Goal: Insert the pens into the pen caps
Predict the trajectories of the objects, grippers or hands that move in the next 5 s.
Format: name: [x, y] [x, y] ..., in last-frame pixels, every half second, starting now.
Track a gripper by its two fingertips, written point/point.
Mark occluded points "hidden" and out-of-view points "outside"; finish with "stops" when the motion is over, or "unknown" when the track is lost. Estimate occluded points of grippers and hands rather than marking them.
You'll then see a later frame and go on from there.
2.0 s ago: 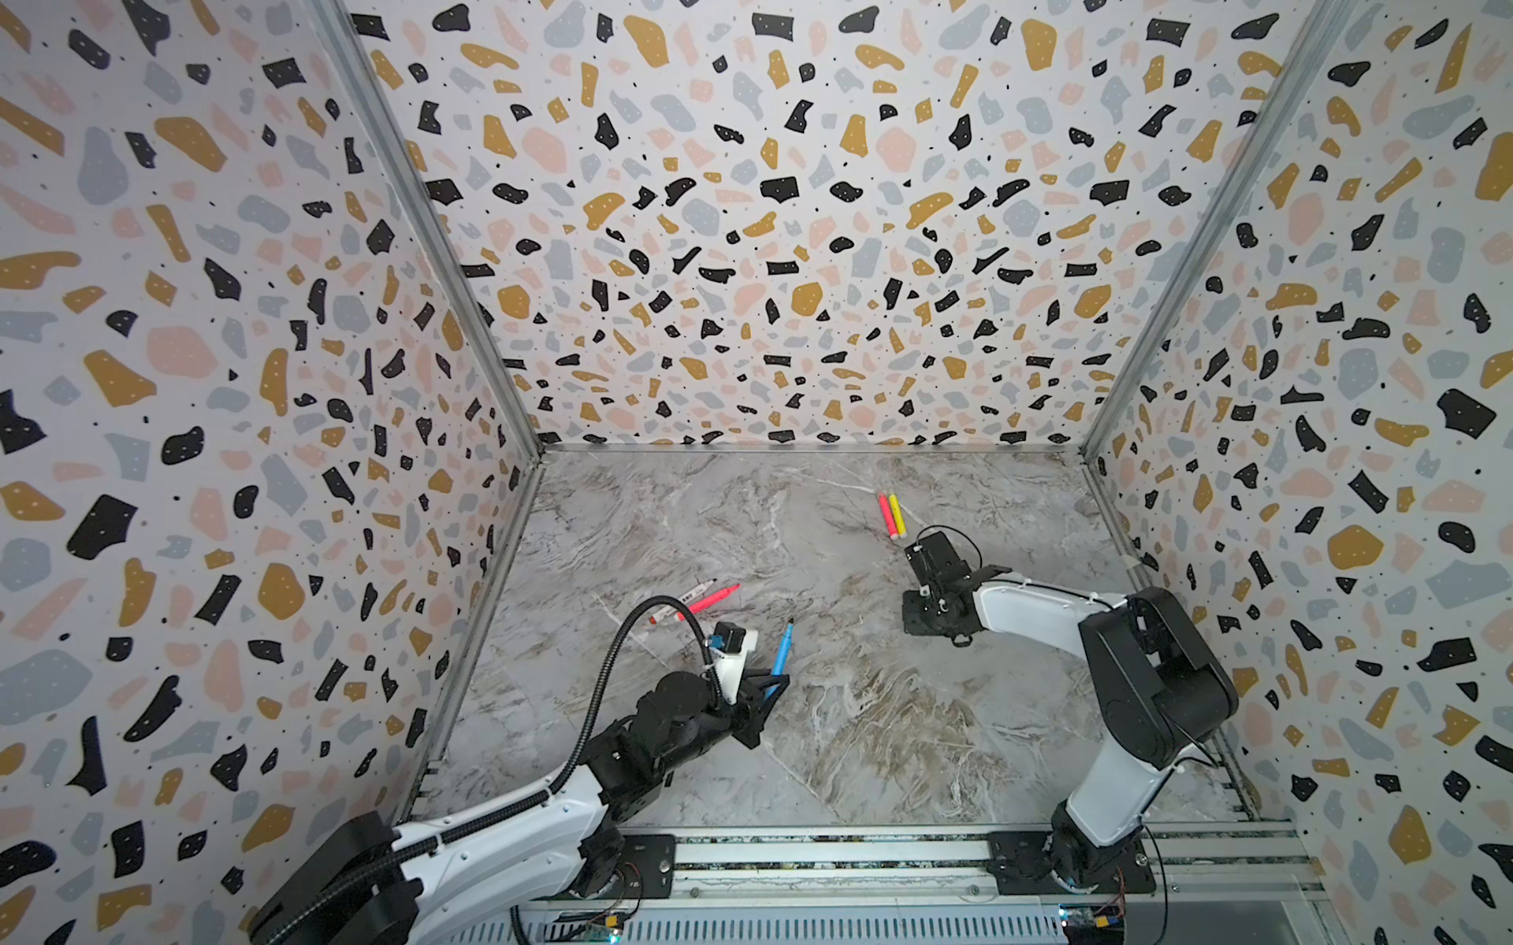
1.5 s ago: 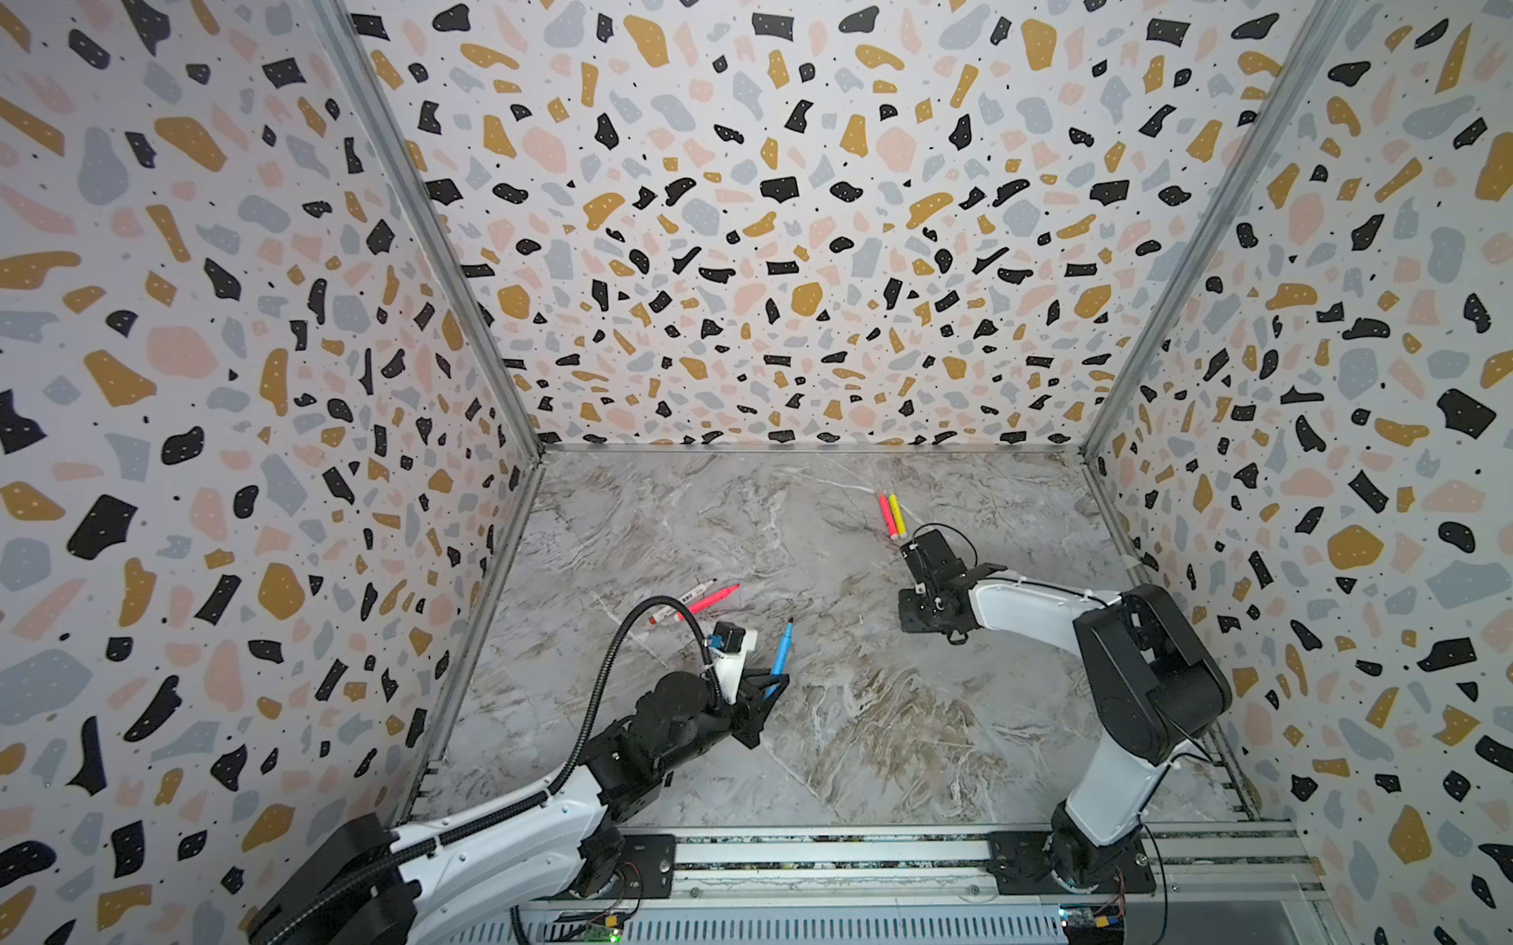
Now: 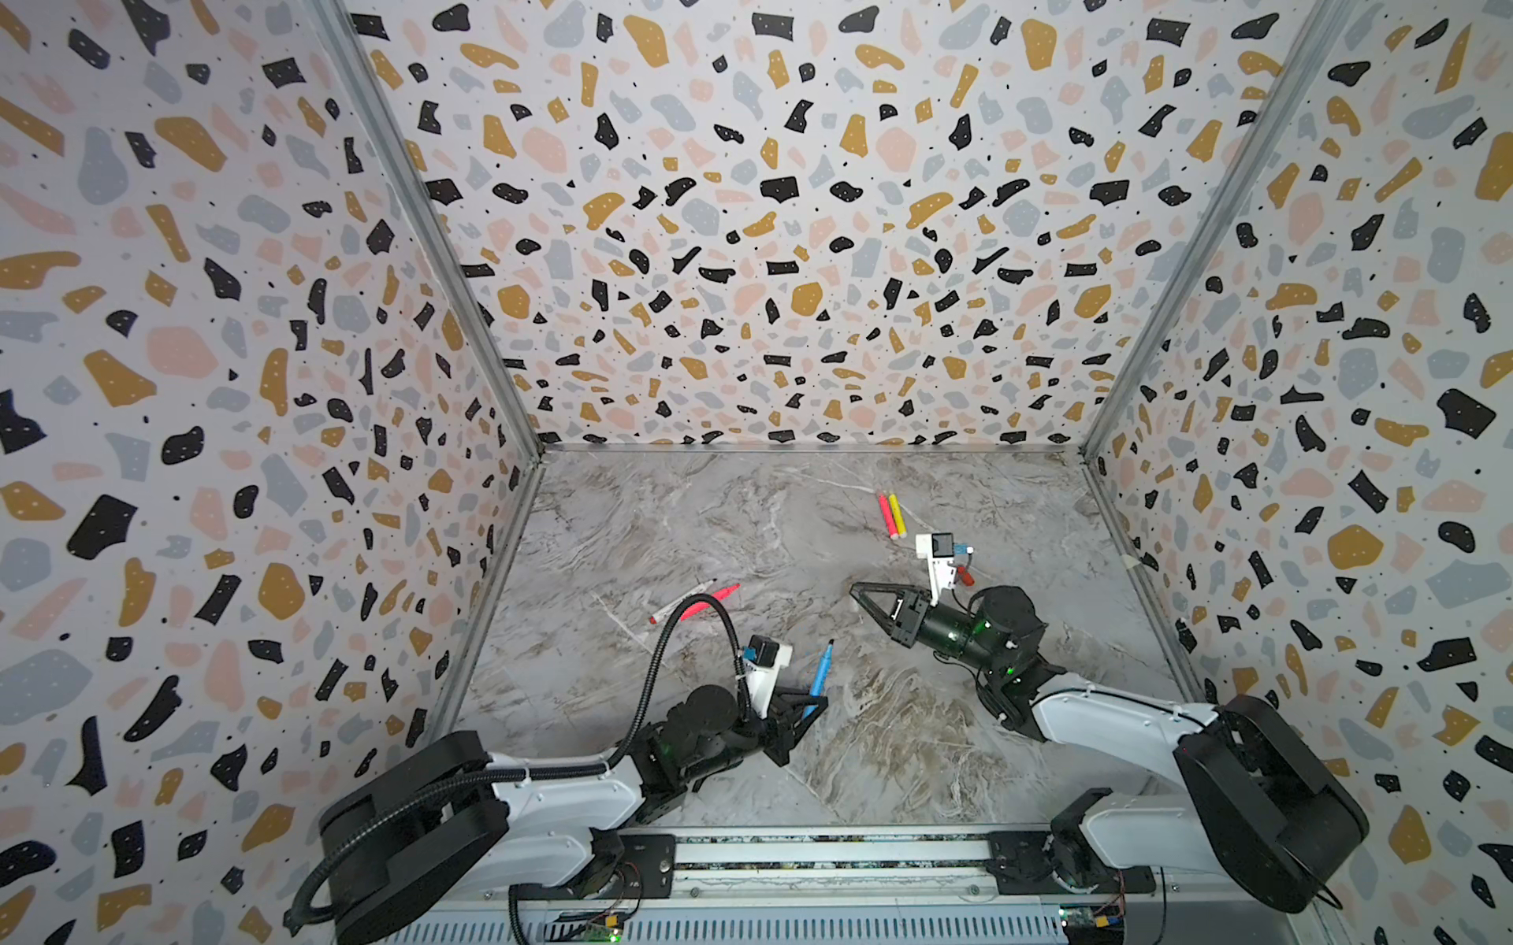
blue pen: [820, 673] [824, 670] [825, 669] [824, 667] [818, 667] [810, 668] [805, 674] [796, 676] [783, 659] stops
clear pen cap: [853, 591] [839, 608] [832, 617] [832, 615] [828, 619] [820, 629] [814, 636] [800, 638] [782, 625] stops
left gripper: [811, 695]/[825, 702] [814, 691]/[830, 698] [816, 690]/[832, 697] [814, 689]/[831, 696] [810, 688]/[826, 695] [803, 690]/[819, 697] [798, 696]/[814, 703] [793, 695]/[809, 702] [781, 679]/[797, 687] stops
right gripper: [853, 584]/[853, 593] [837, 600]/[836, 609] [830, 607]/[827, 617] [831, 606]/[829, 615] [828, 610]/[825, 619] [820, 619]/[817, 629] [814, 627]/[812, 636] [800, 627]/[798, 636] [806, 647]/[800, 666] [802, 612]/[791, 634] [796, 585]/[781, 609]

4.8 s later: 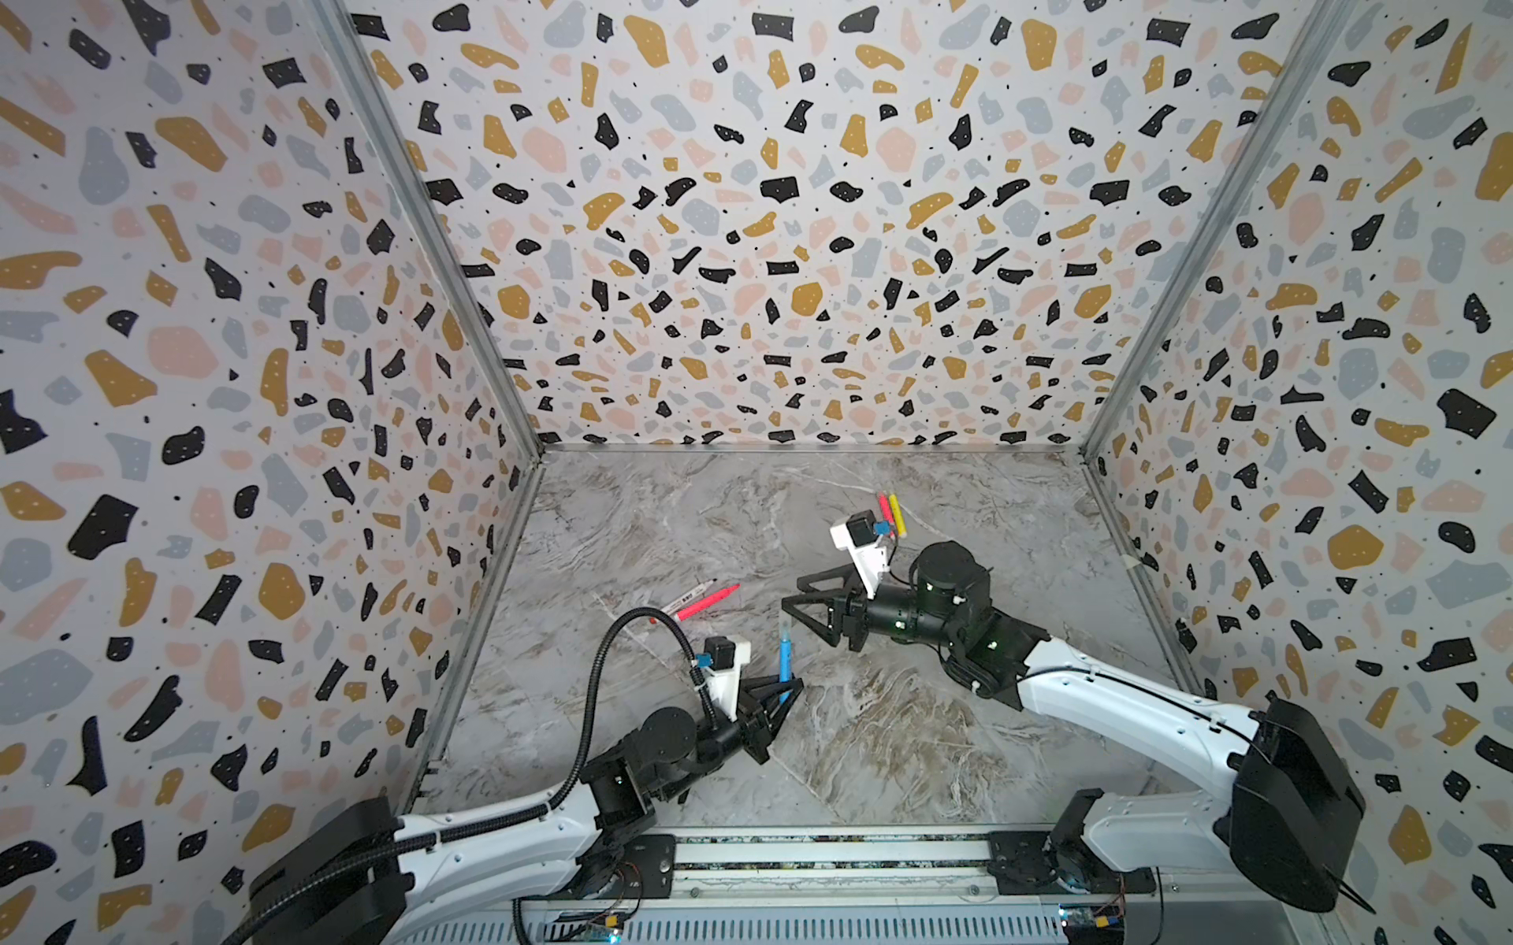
right gripper: [797, 581]/[783, 605] [794, 591]/[778, 615] [791, 601]/[773, 625] [790, 605]/[772, 630] [790, 602]/[773, 628] [788, 604]/[774, 627] [786, 609]/[775, 622] [782, 616]/[772, 628] [783, 626]/[773, 640] [797, 597]/[783, 618] [775, 596]/[763, 615]

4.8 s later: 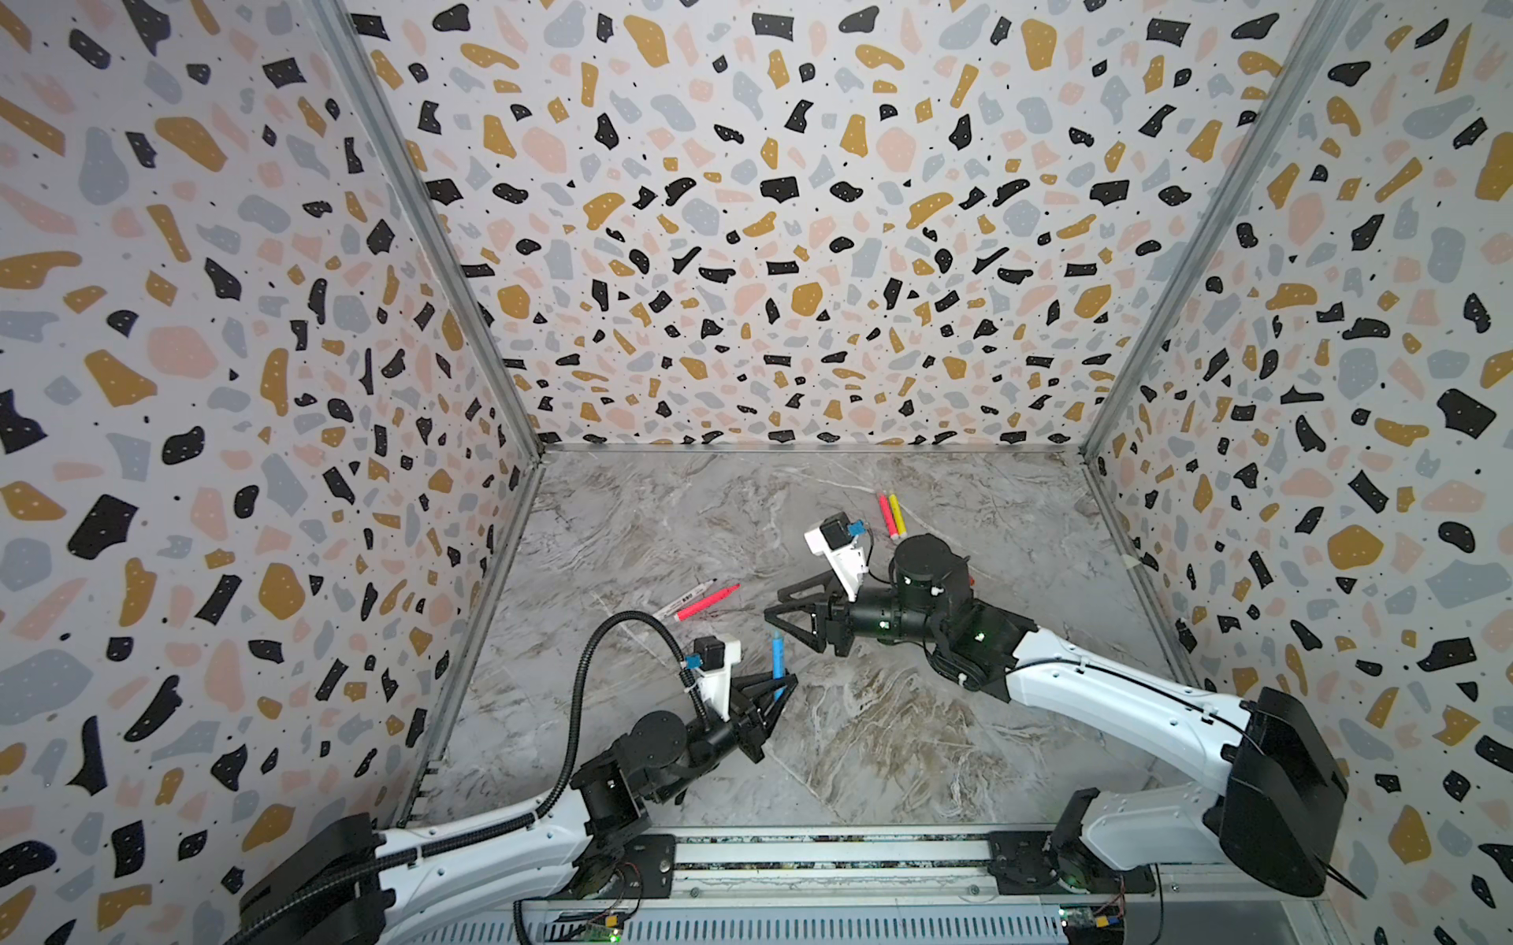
blue pen: [778, 657] [783, 661] [779, 663] [776, 681] [764, 661] [751, 631] [759, 638] [768, 634] [776, 629] [816, 556] [836, 533]
clear pen cap: [775, 624] [780, 628] [778, 630] [778, 649] [762, 630] [744, 601] [749, 605] [759, 602] [769, 598] [810, 535] hidden
left gripper: [775, 676]/[794, 680] [780, 678]/[797, 685] [777, 680]/[795, 687] [773, 697]/[792, 704] [764, 679]/[783, 685] [756, 650]/[774, 655] [761, 657]/[780, 661] [755, 654]/[777, 660] [748, 650]/[774, 659] [726, 657]/[754, 661] [715, 657]/[746, 658]
right gripper: [778, 593]/[764, 614] [771, 600]/[761, 617] [769, 609]/[761, 622] [770, 632]/[763, 642] [782, 647]/[770, 666] [797, 635]/[780, 659] [764, 607]/[749, 631] [769, 608]/[758, 625] [774, 609]/[767, 620] [810, 539]/[816, 549] [824, 520]/[837, 528]

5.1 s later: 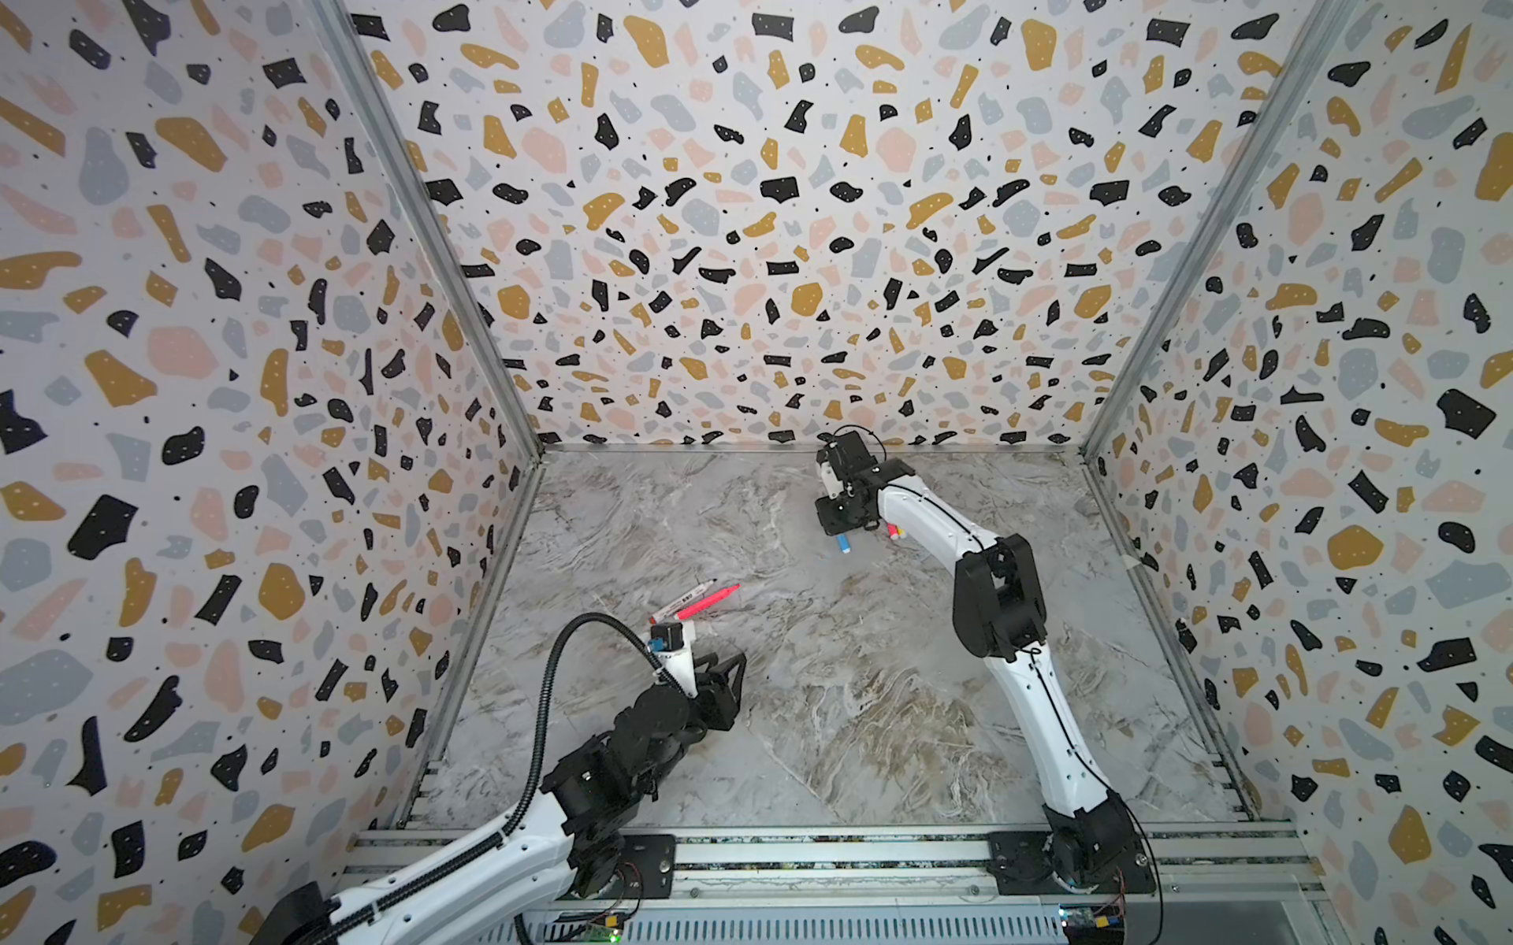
blue pen: [839, 532] [846, 530] [853, 528] [860, 527] [868, 523] [876, 519] hidden hidden [880, 517] stops
left gripper: [714, 657]/[745, 657] [714, 657]/[745, 657] [714, 657]/[745, 657] [714, 657]/[745, 657] [714, 657]/[745, 657] [714, 657]/[745, 657] [714, 657]/[745, 657] [714, 630]/[737, 628] [695, 602]/[714, 607] [674, 598]/[686, 610] [676, 598]/[688, 610]
right gripper: [825, 520]/[839, 527] [828, 522]/[844, 528] [831, 524]/[849, 530] [835, 527]/[853, 532] [842, 525]/[862, 530] [850, 523]/[871, 528] [852, 524]/[866, 536] [859, 521]/[874, 546] [872, 548]/[894, 579] [870, 560]/[896, 591] [870, 562]/[896, 595]

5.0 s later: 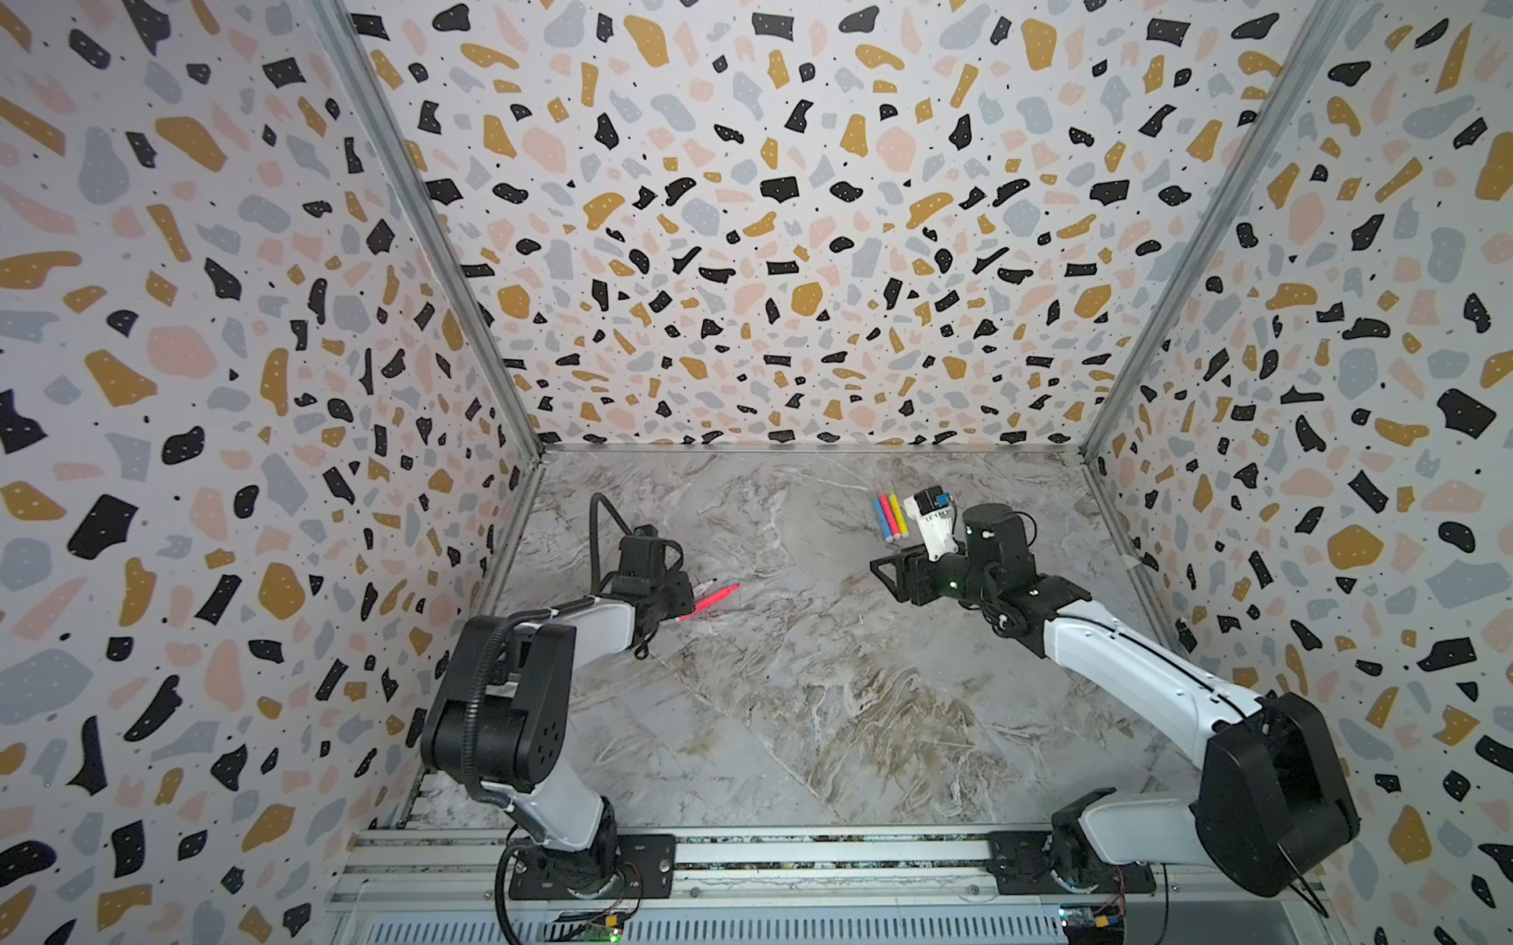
white pen: [683, 600] [684, 600] [685, 600] [691, 577] [736, 565] [805, 591] [823, 593] [821, 595] [820, 595] [810, 590] [796, 608]
left gripper: [676, 598]/[688, 610] [679, 600]/[690, 610] [683, 602]/[692, 610] [687, 587]/[698, 592] [726, 585]/[740, 588] [791, 613]/[805, 618] [809, 617]/[823, 624] [811, 615]/[829, 624] [813, 621]/[829, 628] [805, 618]/[822, 622] [789, 634]/[806, 638]
right gripper: [870, 562]/[896, 595] [870, 565]/[897, 599] [870, 569]/[898, 602] [871, 570]/[902, 605] [862, 579]/[878, 609] [841, 591]/[827, 611] [825, 593]/[813, 607] [823, 595]/[813, 607] [823, 595]/[813, 607] [828, 581]/[818, 602] [904, 540]/[920, 565]

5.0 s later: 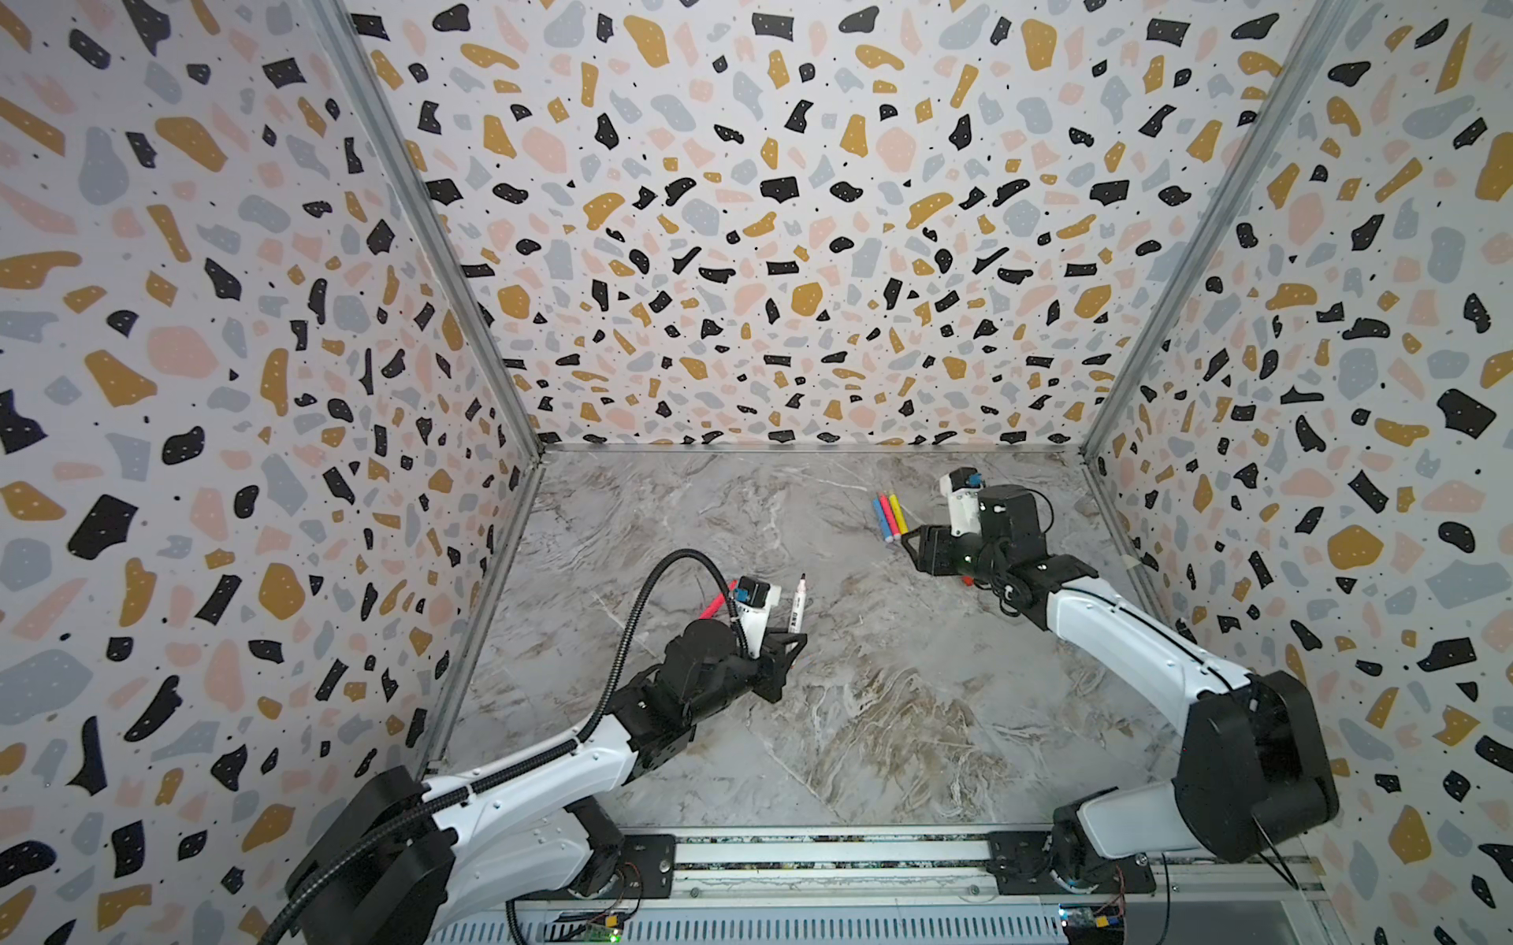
white pen: [797, 607] [793, 615] [792, 617] [790, 617] [785, 614] [774, 612] [771, 612] stops
red pen cap: [965, 574] [965, 574] hidden hidden hidden hidden hidden hidden [825, 640] hidden hidden
left gripper: [790, 633]/[806, 638] [786, 639]/[802, 644] [785, 640]/[801, 645] [783, 640]/[800, 645] [778, 638]/[792, 643] [769, 636]/[783, 640] [766, 636]/[780, 640] stops
right gripper: [901, 539]/[917, 565] [950, 558]/[955, 576] [956, 564]/[958, 579] [953, 568]/[956, 581] [933, 565]/[936, 579] [848, 600]/[859, 619] [826, 638]/[845, 659] [825, 644]/[846, 667] [823, 651]/[843, 676] stops

